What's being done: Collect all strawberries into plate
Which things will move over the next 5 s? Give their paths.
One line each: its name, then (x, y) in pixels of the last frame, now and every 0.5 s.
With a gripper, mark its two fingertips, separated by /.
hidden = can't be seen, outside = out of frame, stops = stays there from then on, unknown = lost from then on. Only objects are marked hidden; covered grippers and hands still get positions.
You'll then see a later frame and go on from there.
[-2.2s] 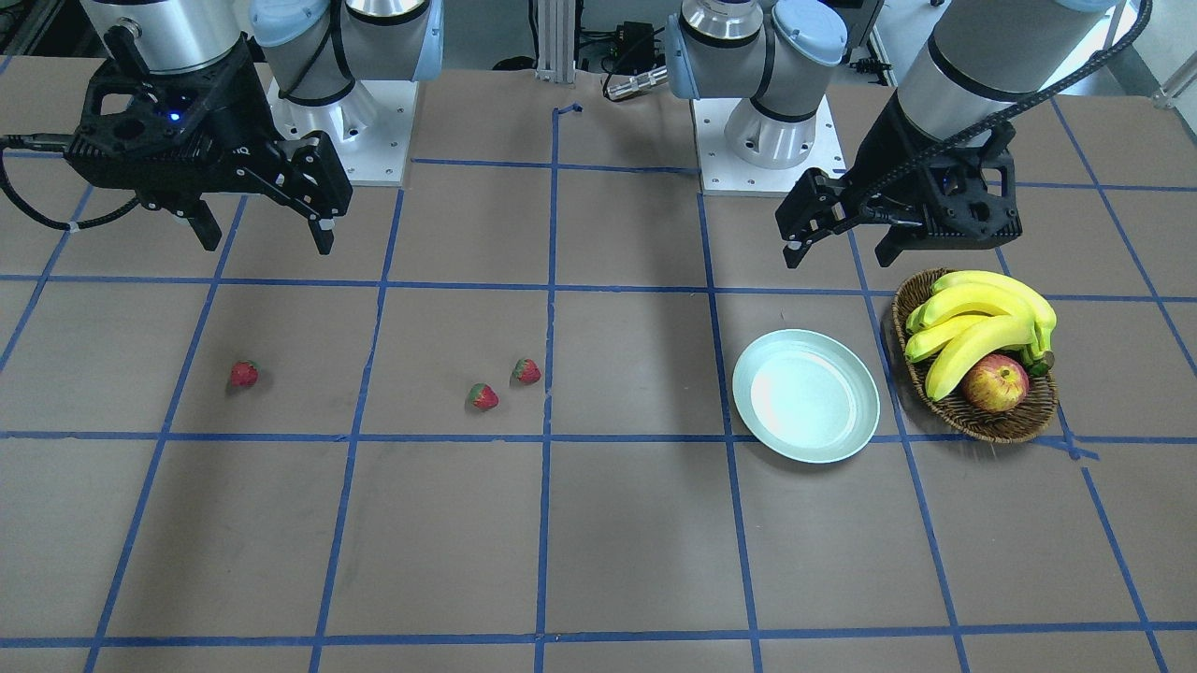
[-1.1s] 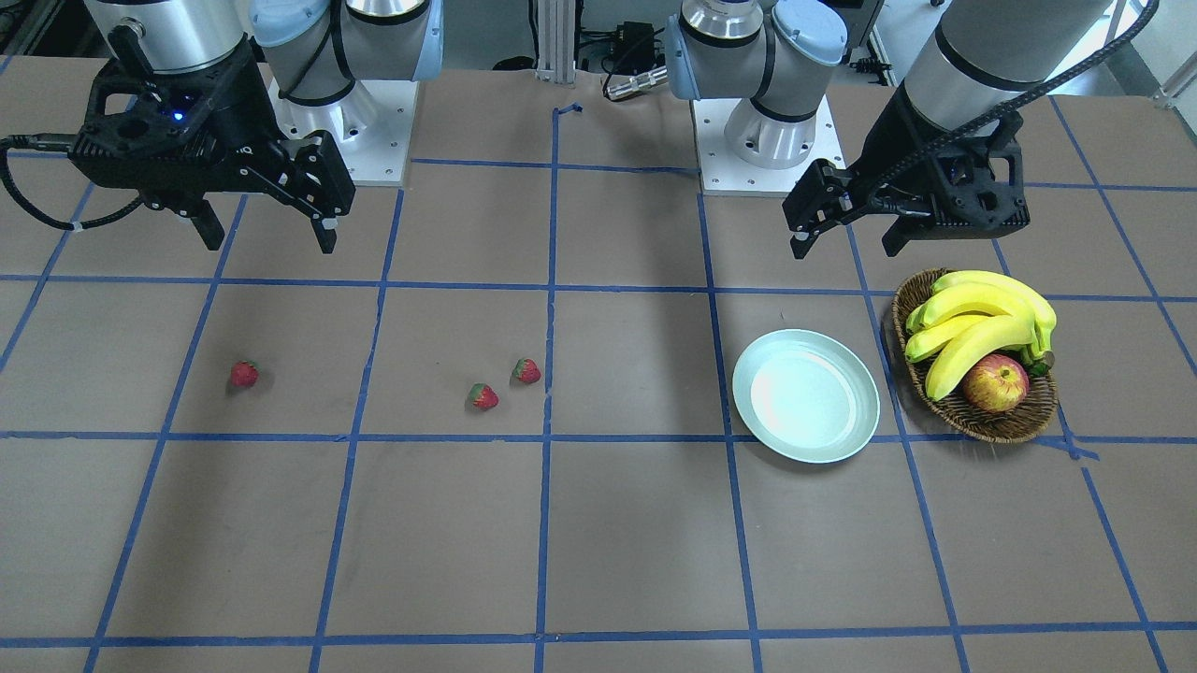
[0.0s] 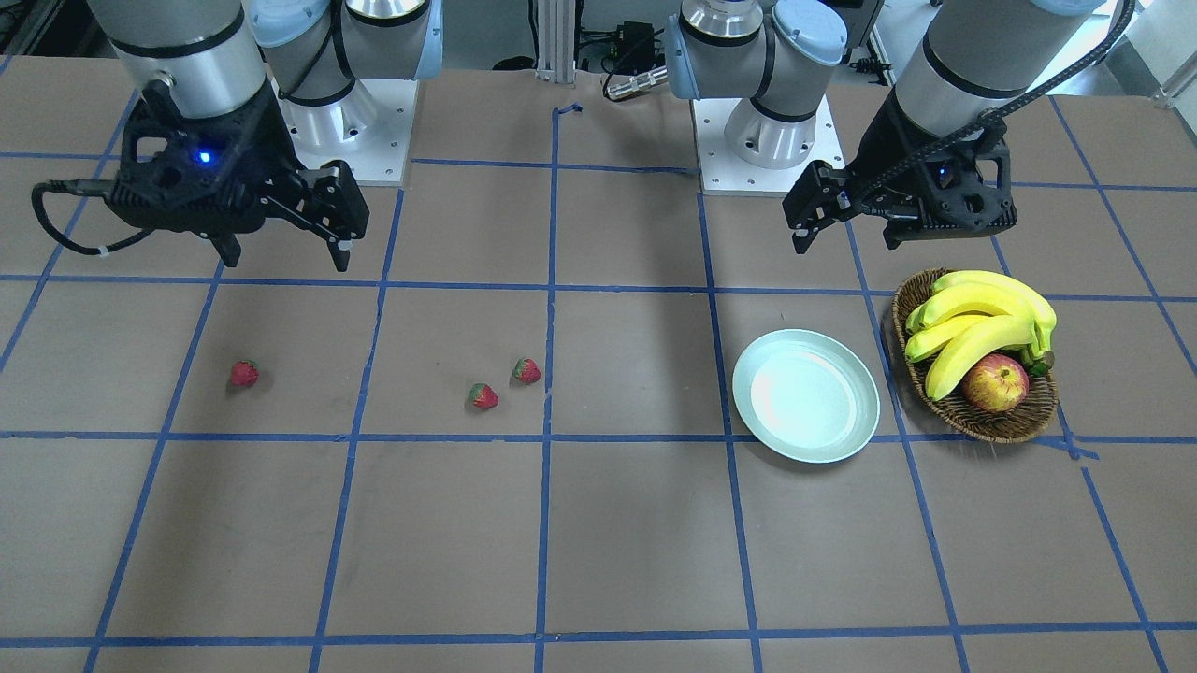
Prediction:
robot's right gripper: (344, 263)/(244, 259) (460, 331)/(372, 331) (517, 371)/(443, 366) (540, 374)/(477, 360) (556, 379)/(496, 359) (554, 383)/(498, 363) (550, 383)/(501, 366) (536, 382)/(512, 373) (568, 391)/(546, 385) (640, 371)/(618, 367) (649, 362)/(627, 358)

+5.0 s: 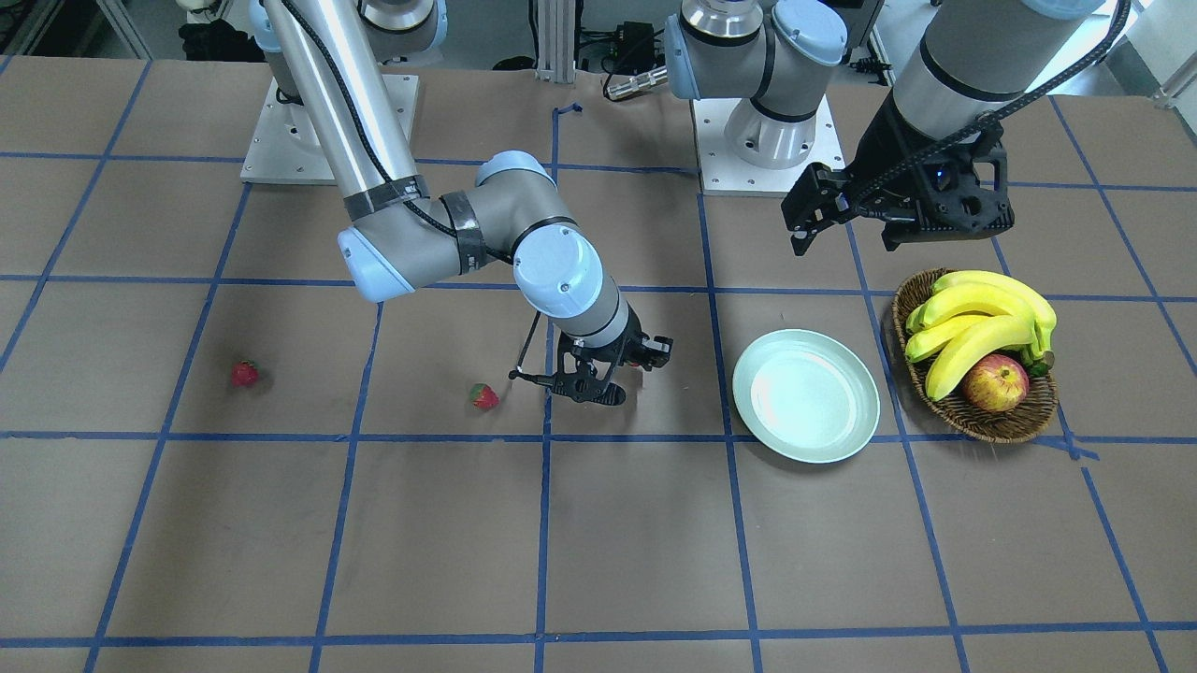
red strawberry: (483, 396) hidden hidden hidden hidden hidden hidden (562, 378) (584, 379) (602, 380) (602, 380)
robot's right gripper: (650, 363)/(627, 359) (630, 364)/(568, 351) (549, 387)/(481, 379) (500, 391)/(432, 389) (507, 399)/(442, 398) (507, 397)/(453, 397) (502, 398)/(476, 398) (584, 378)/(559, 377) (619, 372)/(587, 372) (585, 384)/(518, 384) (437, 394)/(365, 387)

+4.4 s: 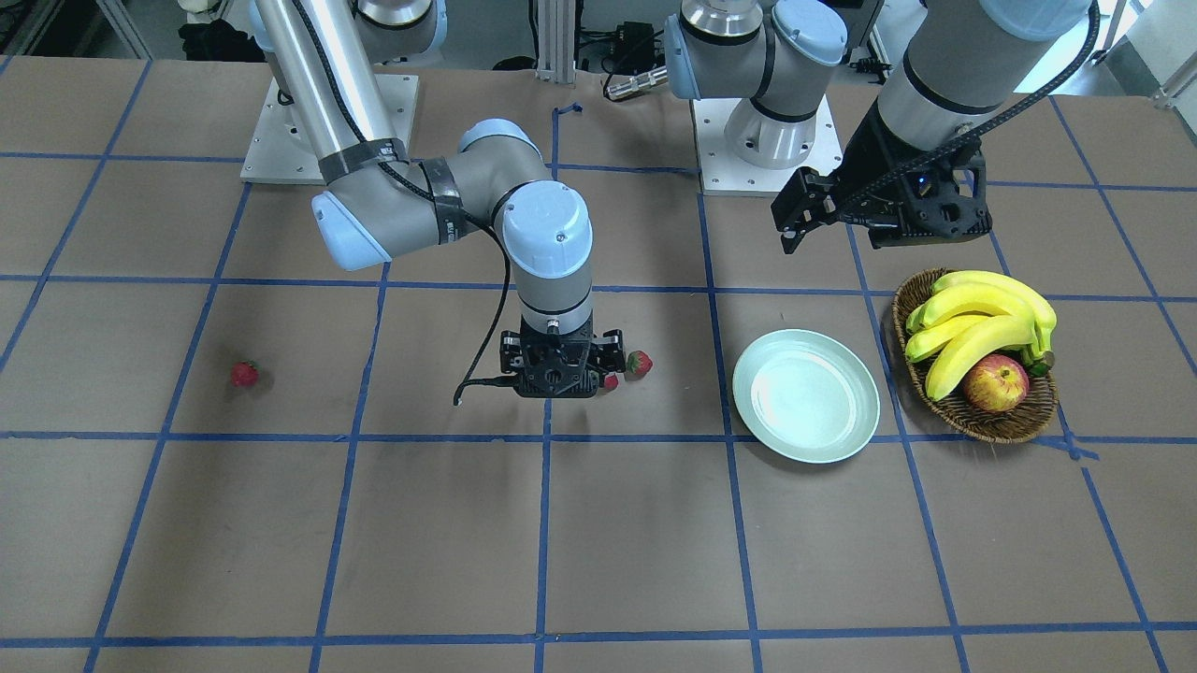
red strawberry: (243, 374) (243, 374) (243, 374) (243, 374) (243, 374) (243, 374) (297, 364) (409, 344) (522, 323) (586, 321) (591, 340)
robot's left gripper: (870, 241)/(790, 247) (872, 241)/(792, 246) (871, 241)/(791, 246) (879, 245)/(797, 251) (884, 244)/(803, 250) (898, 242)/(816, 252) (892, 245)/(810, 254) (893, 247)/(810, 256) (890, 248)/(808, 257) (889, 249)/(808, 258) (889, 260)/(808, 268)
robot's right gripper: (599, 380)/(533, 380) (466, 395)/(394, 390) (321, 391)/(249, 381) (270, 374)/(206, 369) (281, 370)/(222, 366) (269, 377)/(237, 375) (273, 378)/(250, 377) (426, 373)/(403, 374) (567, 327)/(545, 330) (601, 319)/(578, 322) (600, 329)/(538, 335)

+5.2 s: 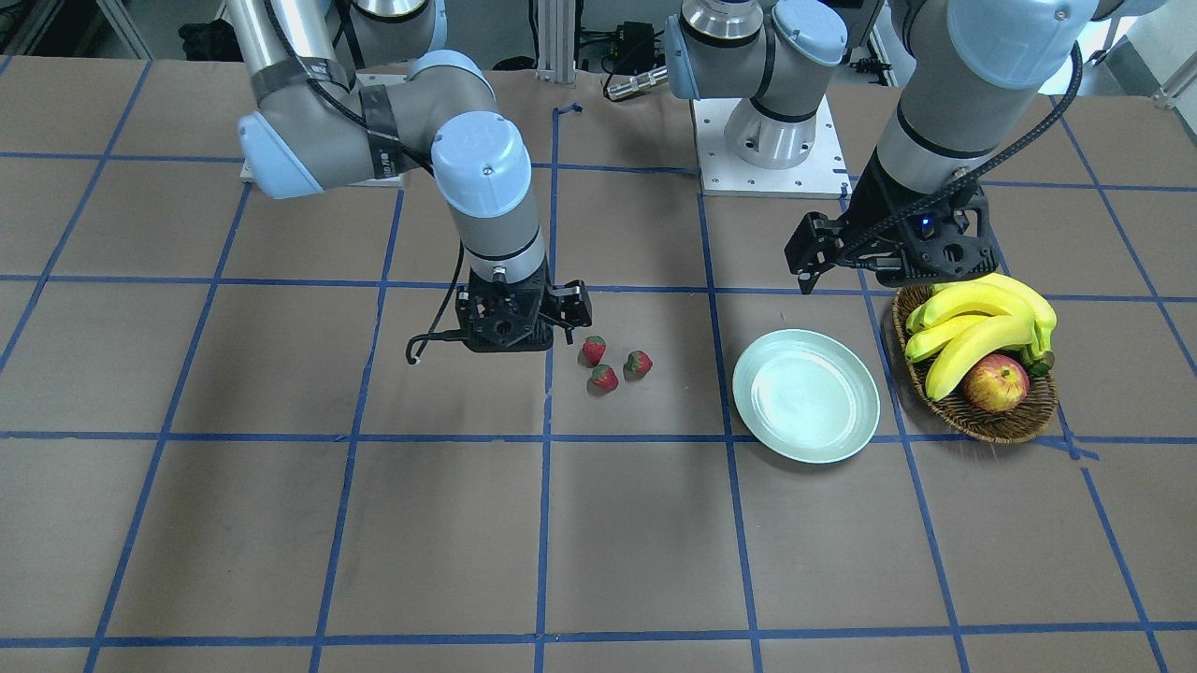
red strawberry: (602, 380) (602, 380) (602, 380) hidden hidden hidden hidden (618, 397) (699, 390) (779, 382) hidden
robot's left gripper: (884, 278)/(804, 286) (796, 338)/(722, 334) (701, 361)/(633, 365) (651, 366)/(591, 387) (637, 377)/(582, 402) (623, 369)/(575, 392) (608, 377)/(585, 388) (626, 399)/(606, 407) (749, 411)/(728, 418) (811, 382)/(790, 384) (829, 375)/(782, 382)
robot's right gripper: (568, 337)/(499, 340) (442, 288)/(354, 286) (407, 227)/(308, 224) (406, 217)/(305, 219) (372, 219)/(266, 216) (366, 217)/(261, 209) (384, 204)/(281, 200) stops

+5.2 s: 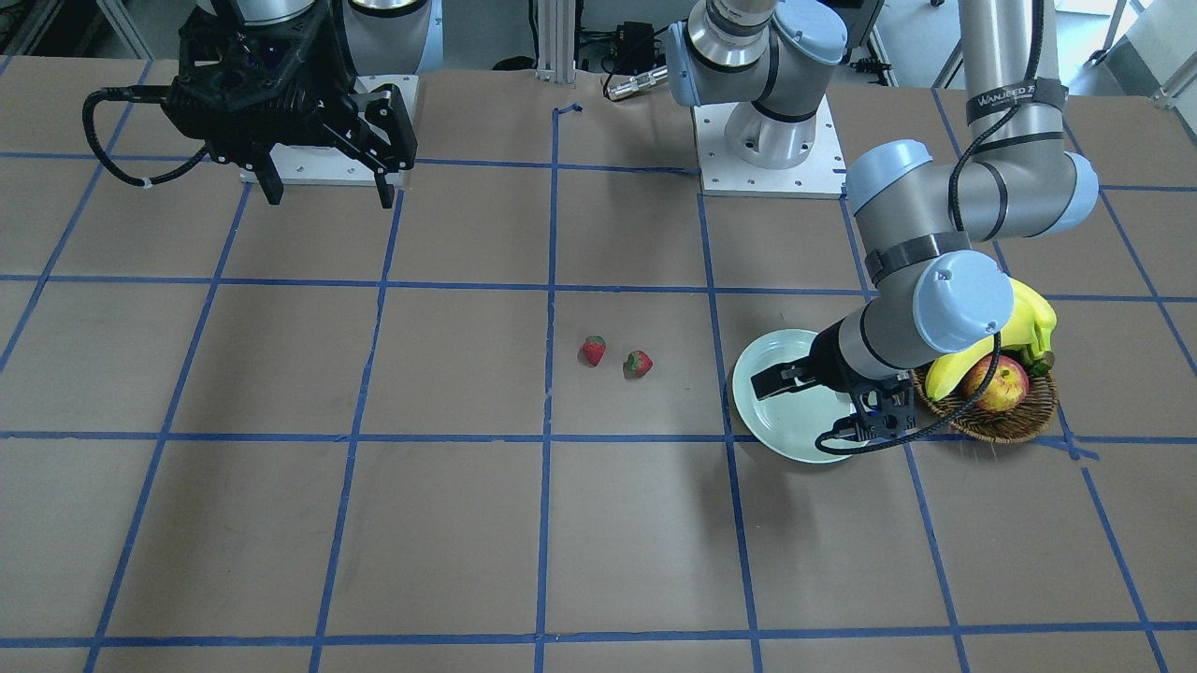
red strawberry: (638, 365) (638, 365) (638, 365) hidden hidden hidden hidden hidden (756, 372) stops
robot's left gripper: (819, 377)/(762, 390) (714, 365)/(666, 398) (669, 342)/(629, 381) (659, 337)/(624, 372) (646, 347)/(632, 362) (677, 370)/(662, 385) (774, 382)/(755, 395) (814, 370)/(794, 379) (832, 360)/(780, 384) (754, 354)/(696, 381) (649, 351)/(586, 362)

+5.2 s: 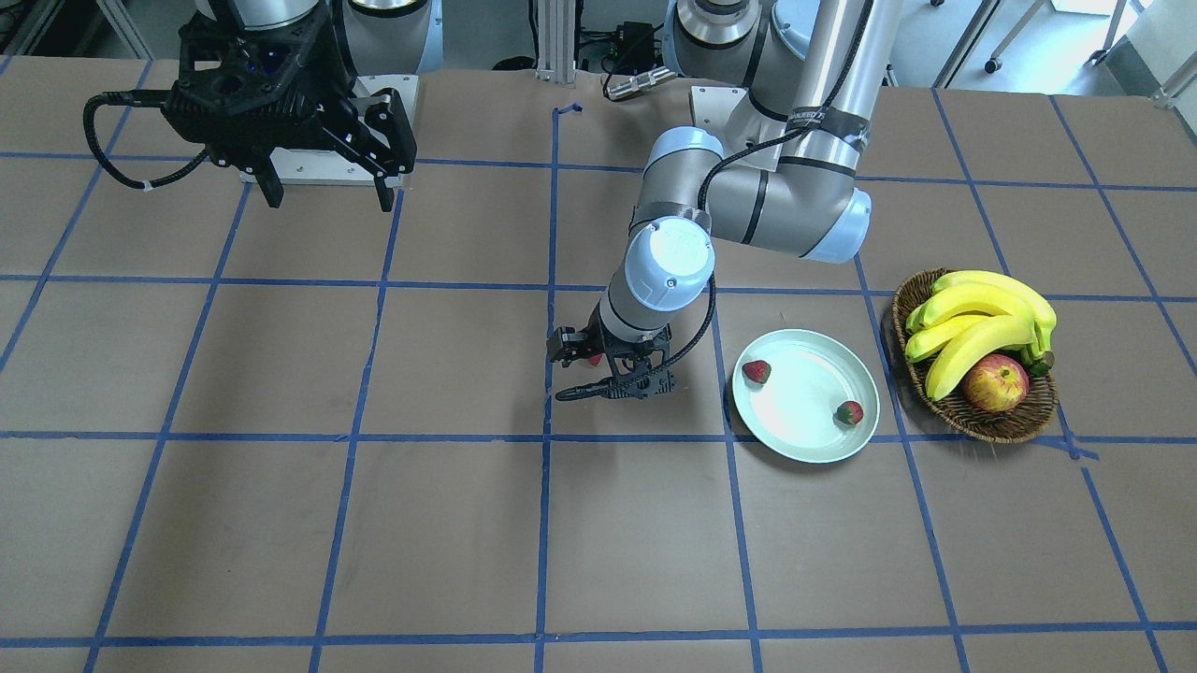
red strawberry: (593, 350) (593, 350) (598, 351) (668, 369) (738, 388) (812, 379) (835, 379) stops
robot's left gripper: (629, 352)/(568, 360) (620, 337)/(563, 344) (601, 334)/(582, 337) (605, 339)/(589, 342) (725, 368)/(710, 371) (827, 359)/(813, 362) (852, 347)/(815, 359) (935, 328)/(867, 352) (1020, 295)/(941, 323) (957, 255)/(866, 265) (882, 237)/(784, 229)

